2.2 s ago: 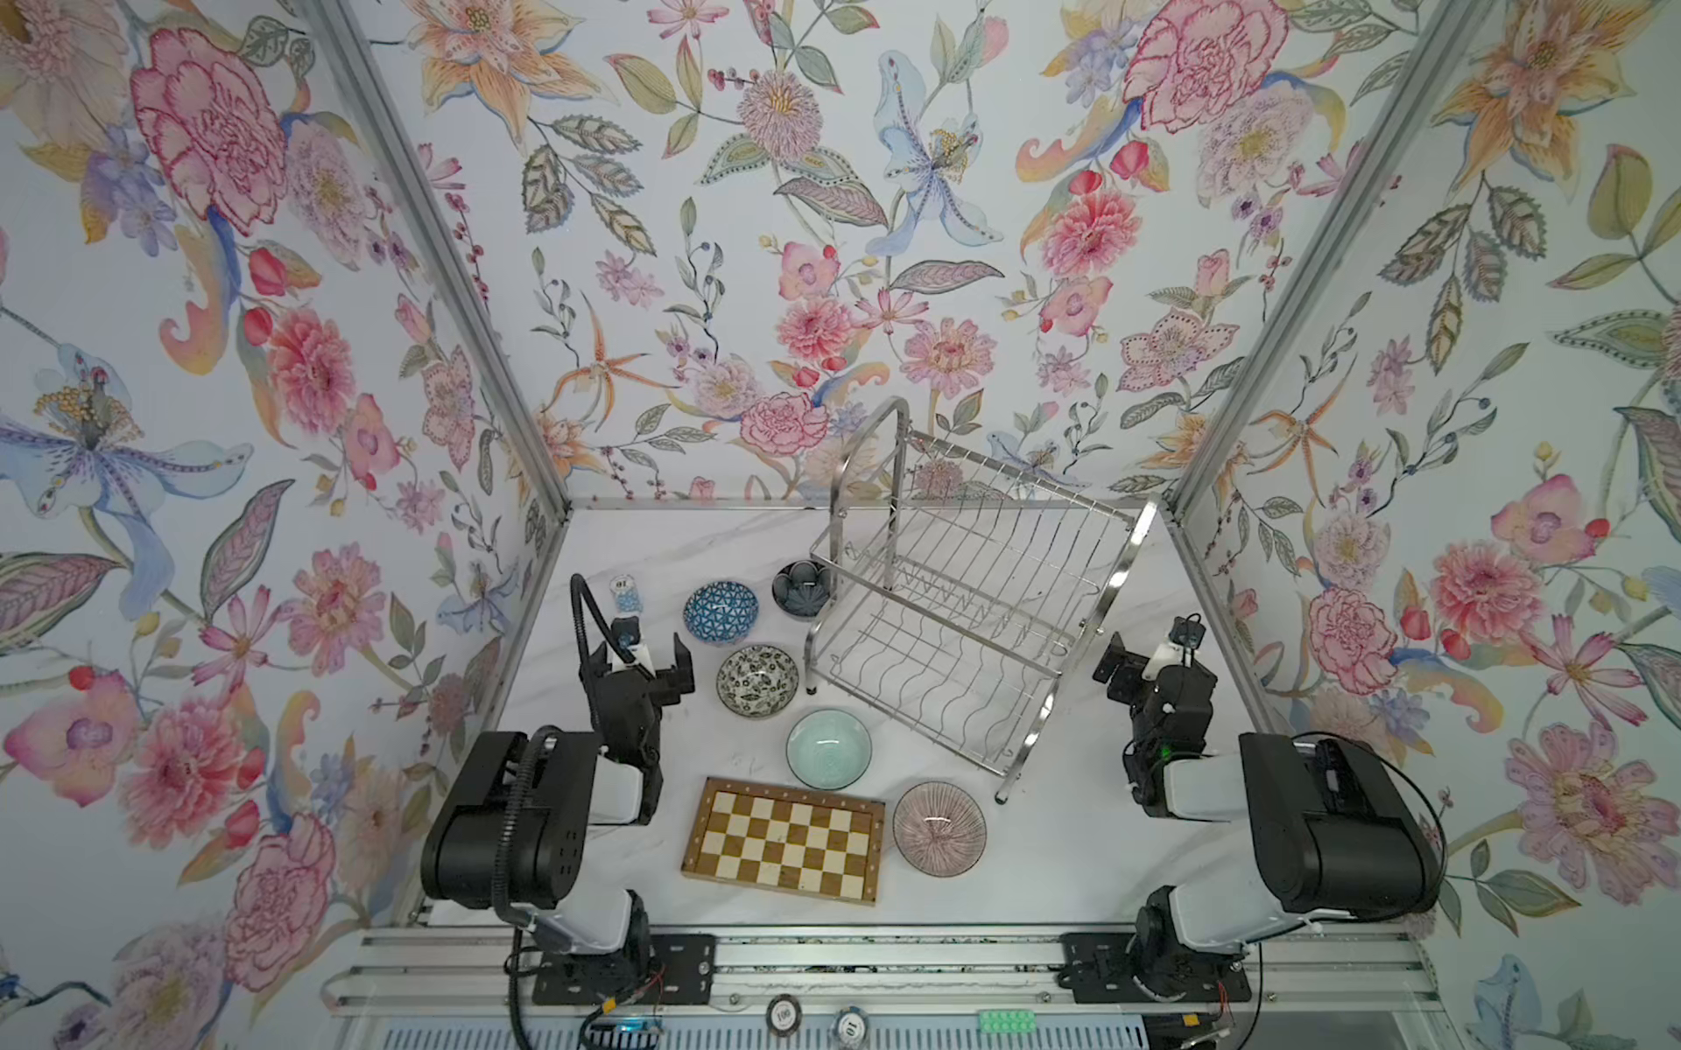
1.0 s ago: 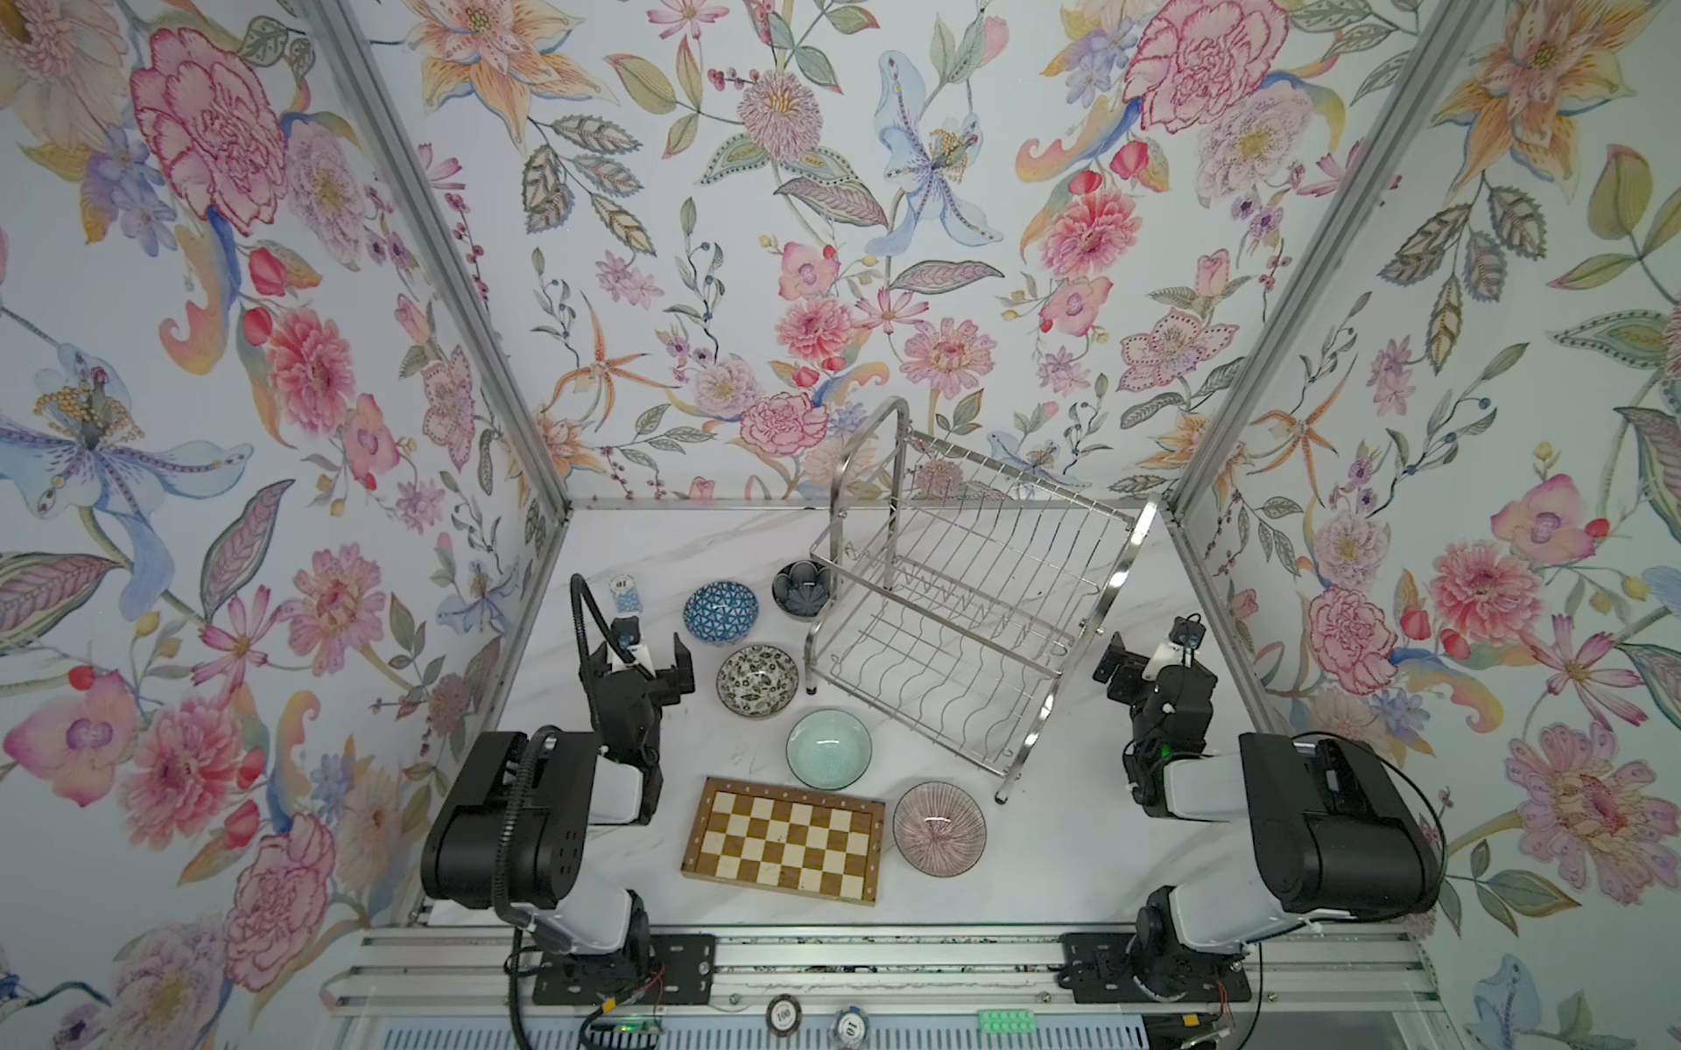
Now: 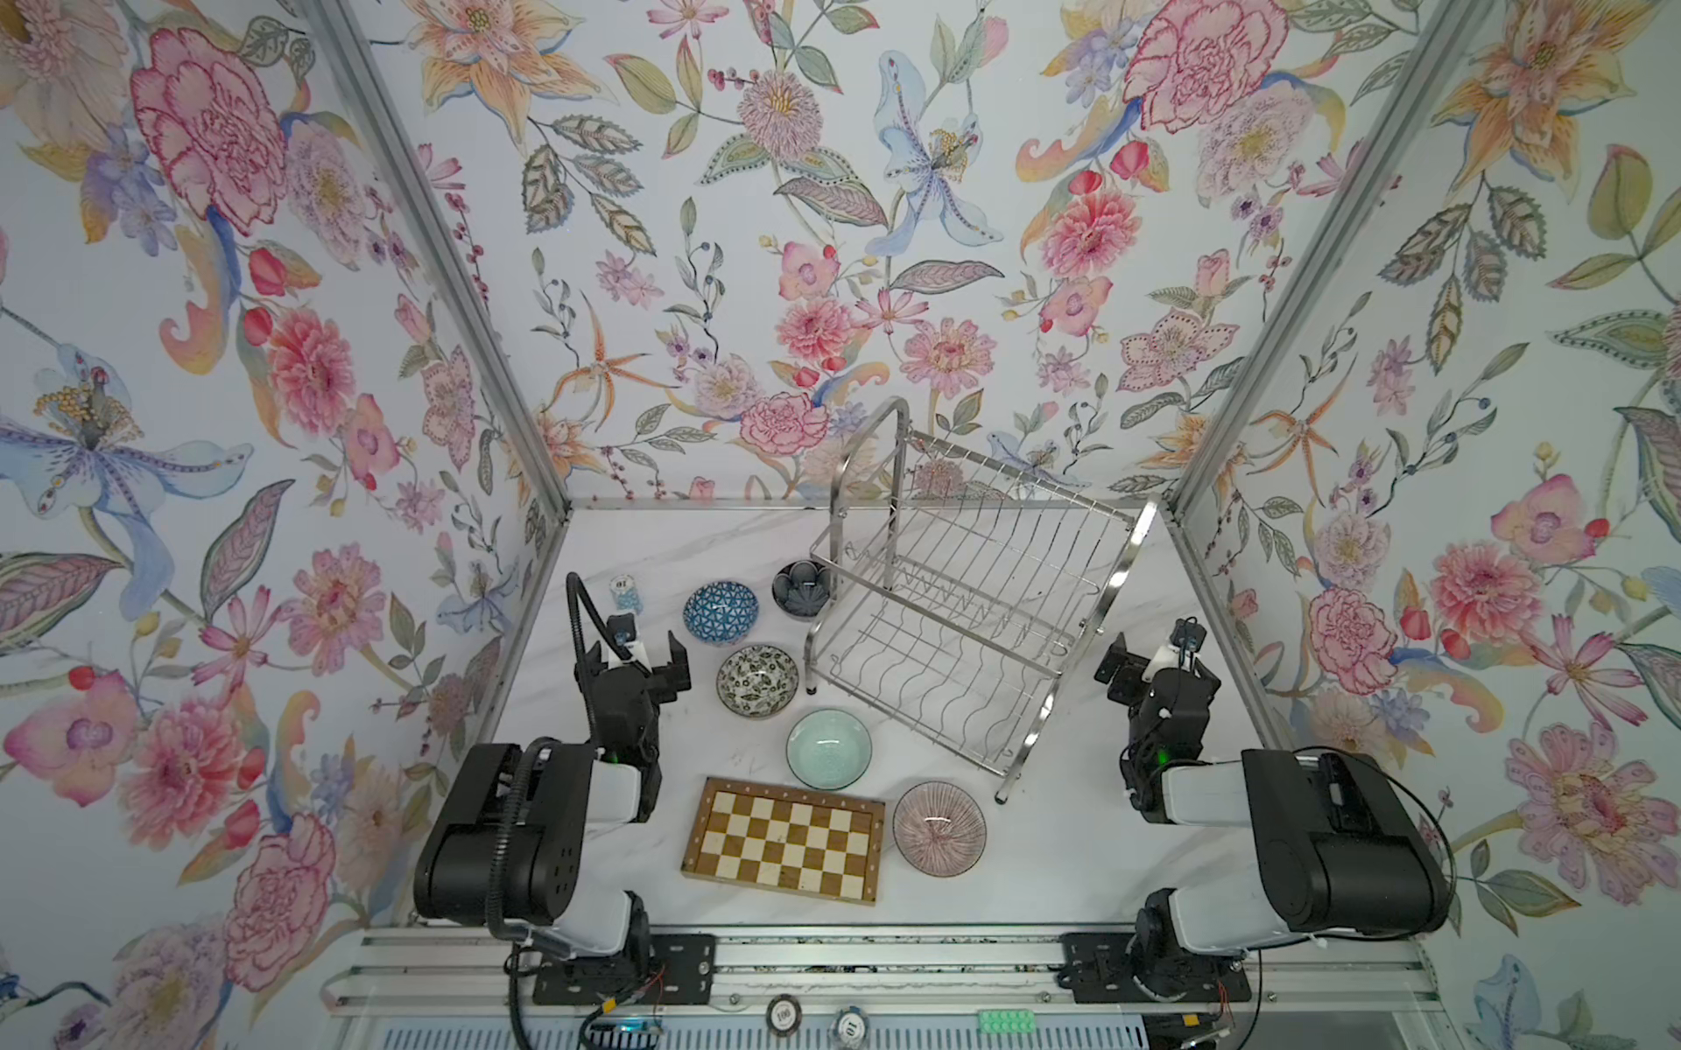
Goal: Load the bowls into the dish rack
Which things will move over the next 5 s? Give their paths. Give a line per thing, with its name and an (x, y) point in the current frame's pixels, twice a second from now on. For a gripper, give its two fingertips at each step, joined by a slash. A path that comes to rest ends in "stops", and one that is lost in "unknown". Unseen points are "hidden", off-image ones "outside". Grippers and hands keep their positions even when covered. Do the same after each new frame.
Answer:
two-tier metal dish rack: (977, 596) (977, 596) (977, 596) (980, 594) (995, 583) (1015, 570) (1022, 567) (1022, 567) (1023, 565) (1026, 555) (1027, 549)
robot's left gripper: (600, 645)/(669, 635) (577, 593)/(648, 574) (640, 575)/(704, 566) (689, 574)/(749, 573) (726, 573)/(781, 586) (741, 572)/(793, 590) (759, 581)/(811, 602) (769, 583)/(822, 606) (776, 592)/(828, 615) stops
robot's right gripper: (1122, 632)/(1188, 652) (1162, 613)/(1228, 644) (1125, 609)/(1188, 625) (1094, 604)/(1142, 614) (1111, 576)/(1148, 591) (1122, 534)/(1150, 550) (1162, 556)/(1191, 580) (1151, 610)/(1175, 634) (1128, 632)/(1147, 653) (1118, 613)/(1131, 628) (1121, 594)/(1135, 607)

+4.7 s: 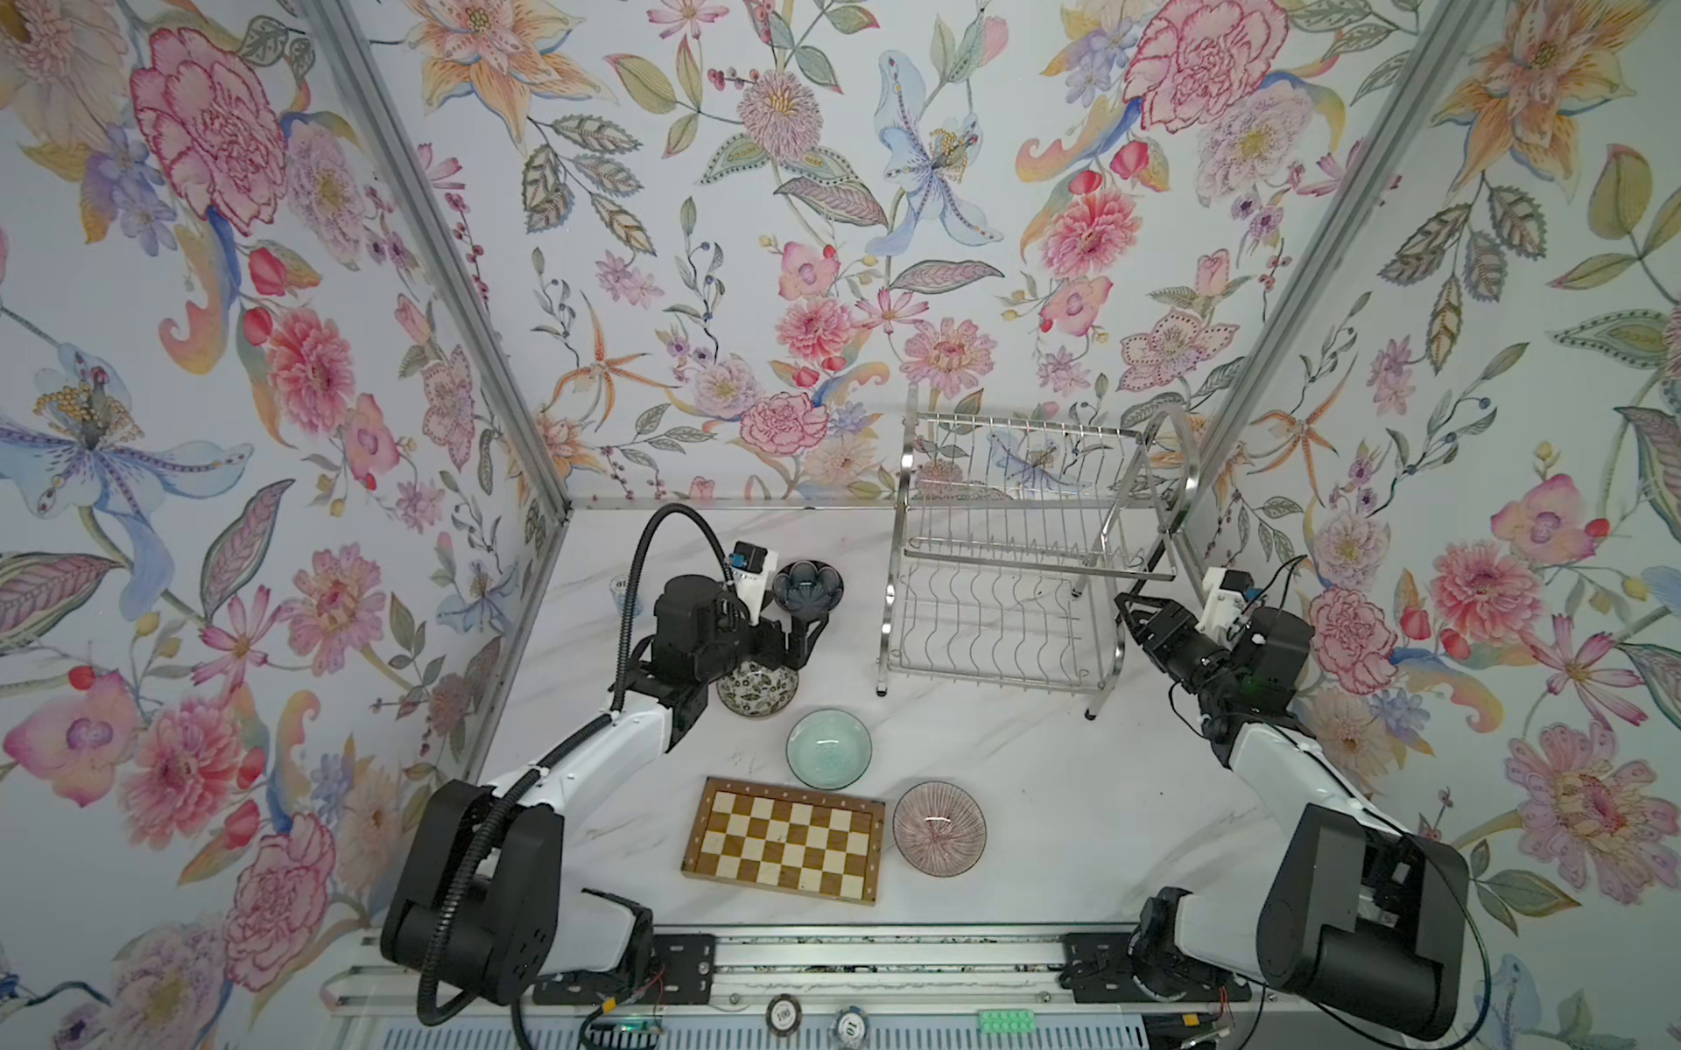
two-tier metal dish rack: (1027, 549) (1027, 549) (1027, 549) (1024, 544) (1019, 537) (1015, 529) (1003, 519) (999, 515) stops
robot's left gripper: (774, 596)/(827, 618) (790, 599)/(847, 616) (800, 605)/(860, 614) (751, 578)/(814, 581) (715, 580)/(780, 583) (713, 589)/(777, 594) stops
robot's right gripper: (1120, 596)/(1133, 609) (1128, 600)/(1145, 612) (1116, 625)/(1137, 639) (1100, 616)/(1113, 624) (1091, 599)/(1101, 603) (1082, 586)/(1090, 587) (1069, 576)/(1077, 579) (1064, 567)/(1072, 570) (1056, 566)/(1065, 569) (1051, 557)/(1067, 565) (1080, 556)/(1103, 571)

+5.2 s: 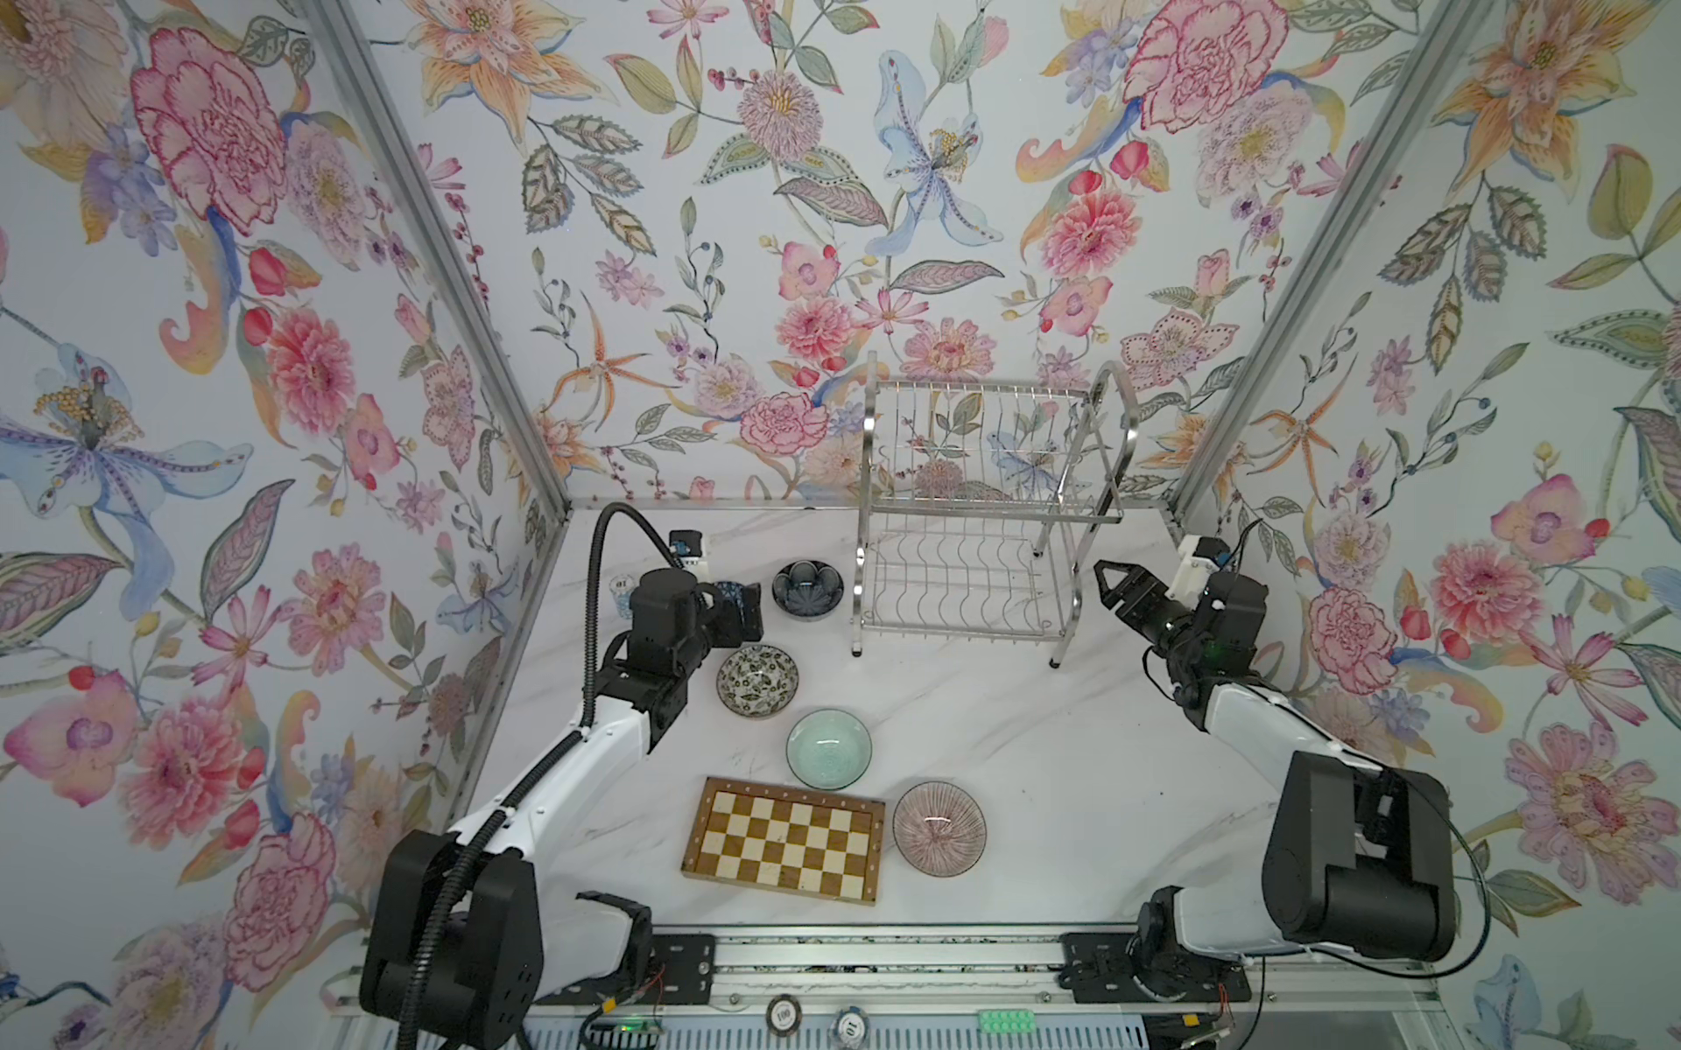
pink patterned bowl: (938, 827) (938, 827) (938, 827) (938, 827) (938, 826) (938, 813) (943, 771) (952, 730) (947, 711) stops
robot's right gripper: (1099, 563)/(1126, 581) (1101, 599)/(1138, 617) (948, 720)/(985, 708) (931, 772)/(958, 745) (933, 797)/(950, 773) (935, 787)/(943, 775) (972, 740)/(973, 739) (981, 717)/(982, 717) (973, 713)/(975, 713) (970, 686)/(999, 693) (951, 683)/(984, 670)

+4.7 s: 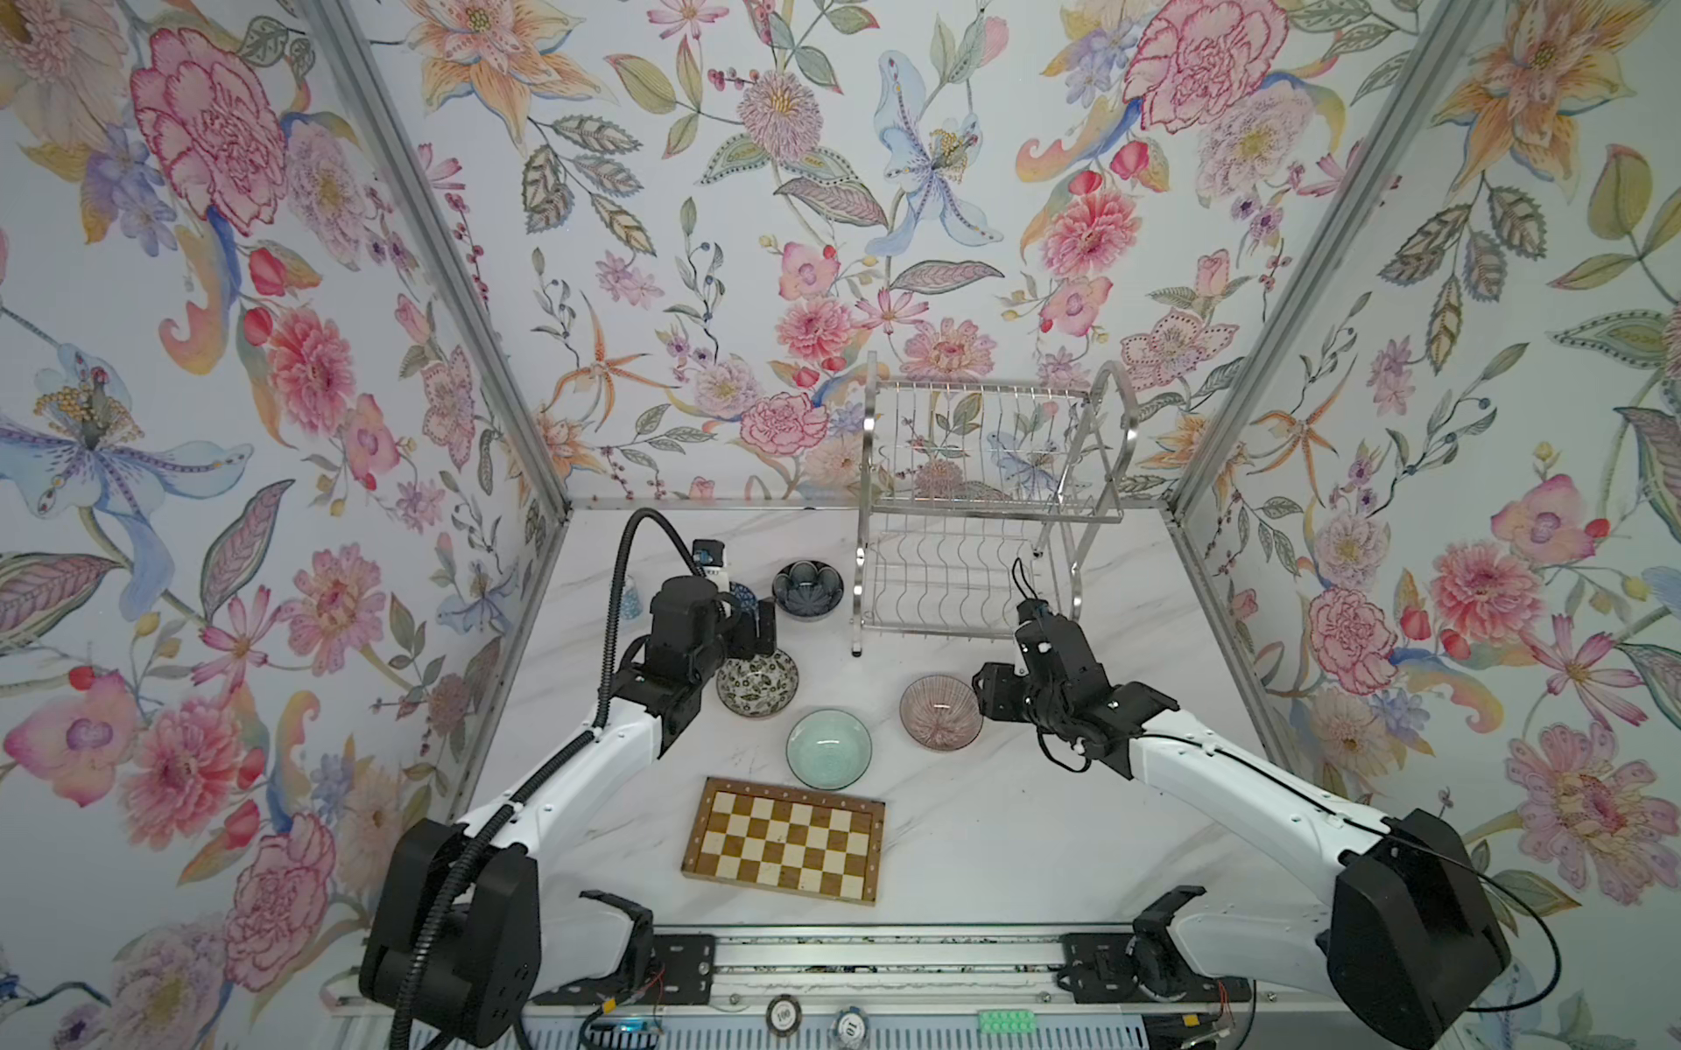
robot's left gripper: (706, 598)/(773, 602) (718, 602)/(784, 609) (767, 600)/(826, 615) (769, 617)/(829, 635) (811, 621)/(869, 633) (831, 582)/(877, 590) (846, 582)/(871, 586) (850, 597)/(870, 600) (843, 598)/(880, 605) (846, 583)/(880, 589) (856, 586)/(868, 588)
robot's right gripper: (973, 679)/(1005, 680) (928, 711)/(954, 684) (933, 745)/(946, 706) (923, 729)/(936, 691) (968, 685)/(999, 662) stops

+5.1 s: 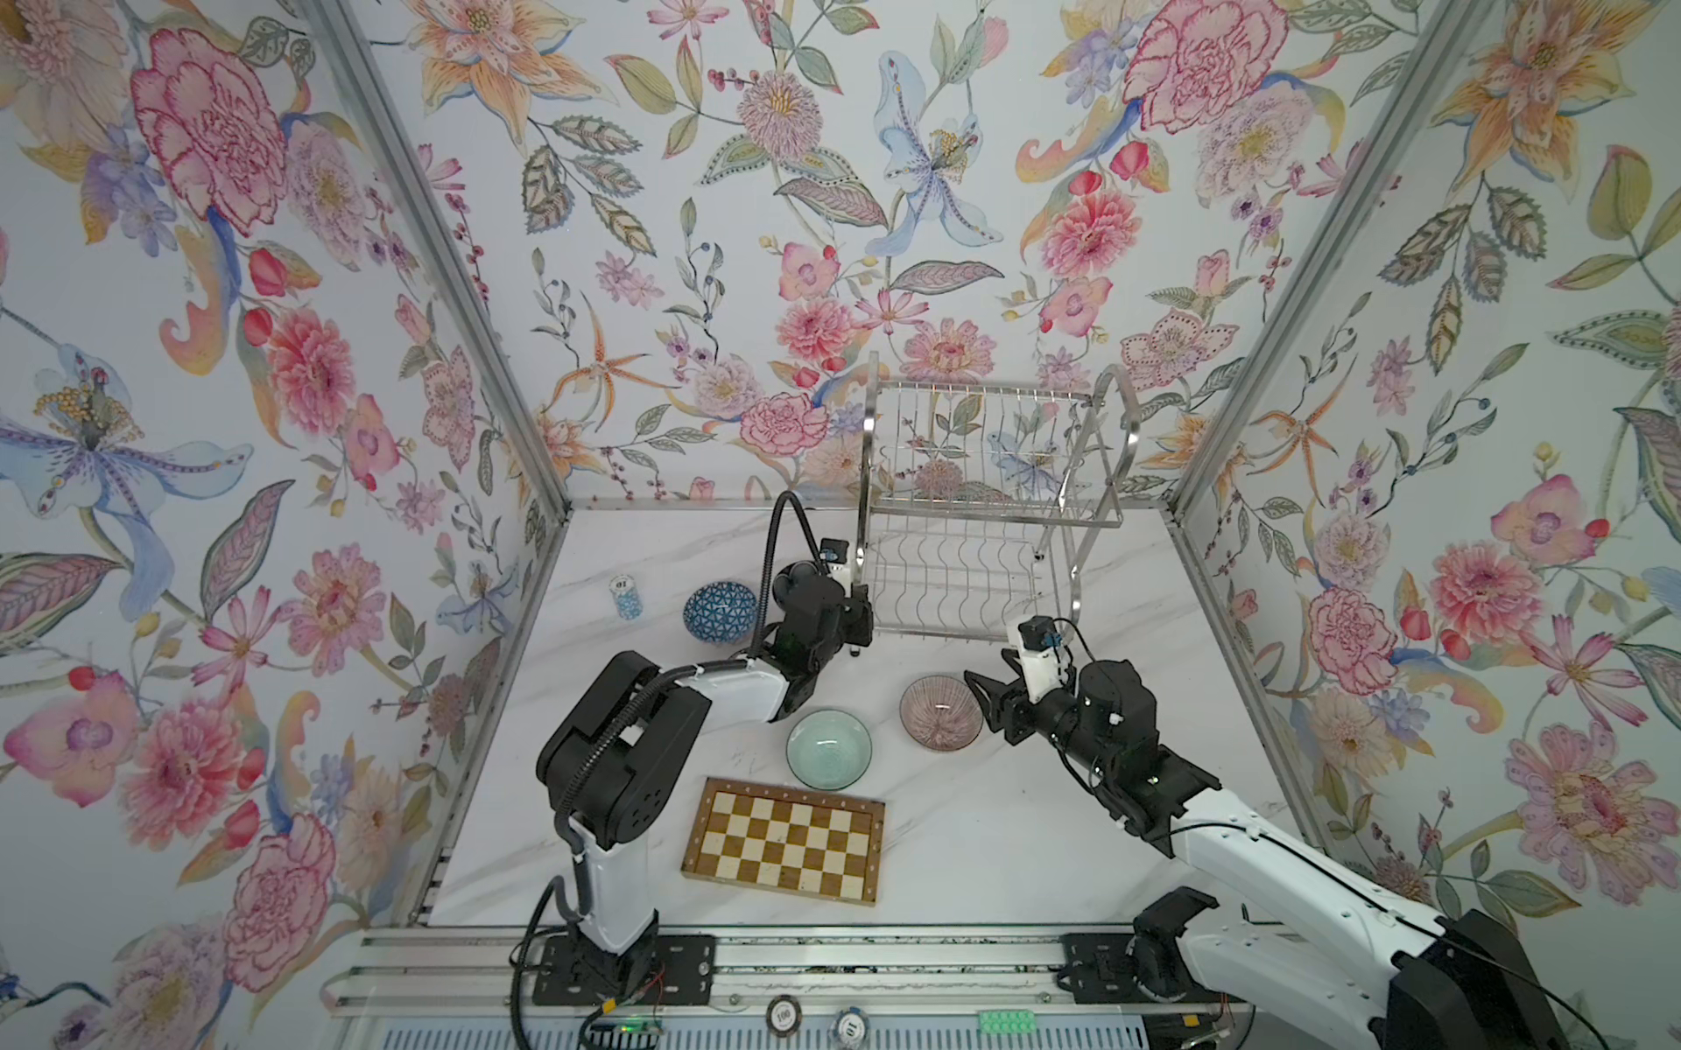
robot's left gripper: (856, 586)/(867, 588) (853, 598)/(864, 599) (857, 610)/(868, 611) (844, 607)/(874, 607) (796, 600)/(857, 602) (766, 602)/(823, 616) (776, 587)/(834, 618) (796, 627)/(842, 662) (750, 606)/(808, 629) (732, 597)/(794, 617) (732, 599)/(794, 618)
robot's right gripper: (965, 674)/(999, 653) (965, 677)/(999, 656) (964, 682)/(997, 661) (950, 699)/(981, 673) (929, 723)/(955, 690) (922, 747)/(940, 708) (935, 764)/(947, 727) (930, 760)/(937, 728) (922, 761)/(926, 739) (921, 750)/(923, 744) (921, 744)/(922, 742)

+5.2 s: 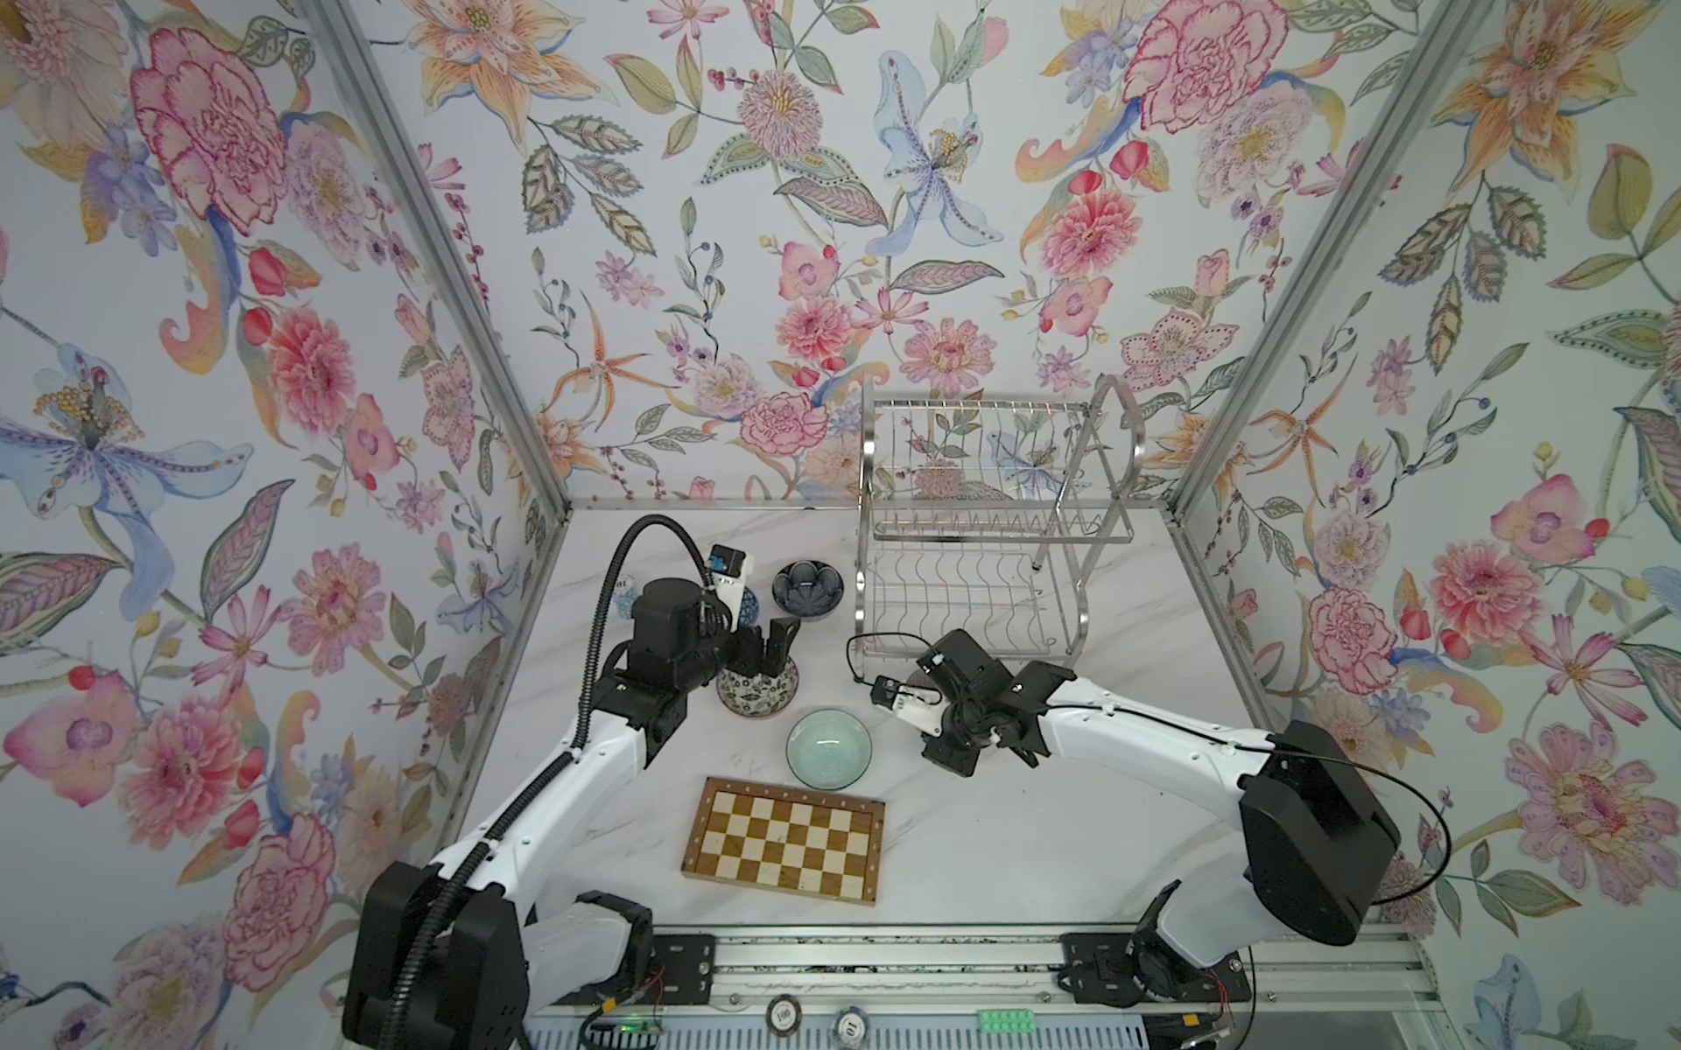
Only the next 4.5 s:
pink patterned bowl: (943, 703) (948, 693) (940, 672) (938, 651) (935, 630) (934, 620) (931, 610) (923, 603) (915, 596) (909, 591)
robot's left gripper: (736, 601)/(797, 621) (742, 604)/(801, 624) (755, 608)/(813, 630) (760, 610)/(818, 634) (767, 613)/(824, 638) stops
robot's right gripper: (925, 736)/(925, 734) (924, 715)/(925, 713) (911, 692)/(913, 690) (910, 669)/(911, 667) (916, 642)/(917, 642) (933, 615)/(934, 615) (940, 603)/(941, 604) (934, 585)/(934, 586) (924, 570)/(924, 571) (914, 570)/(914, 571)

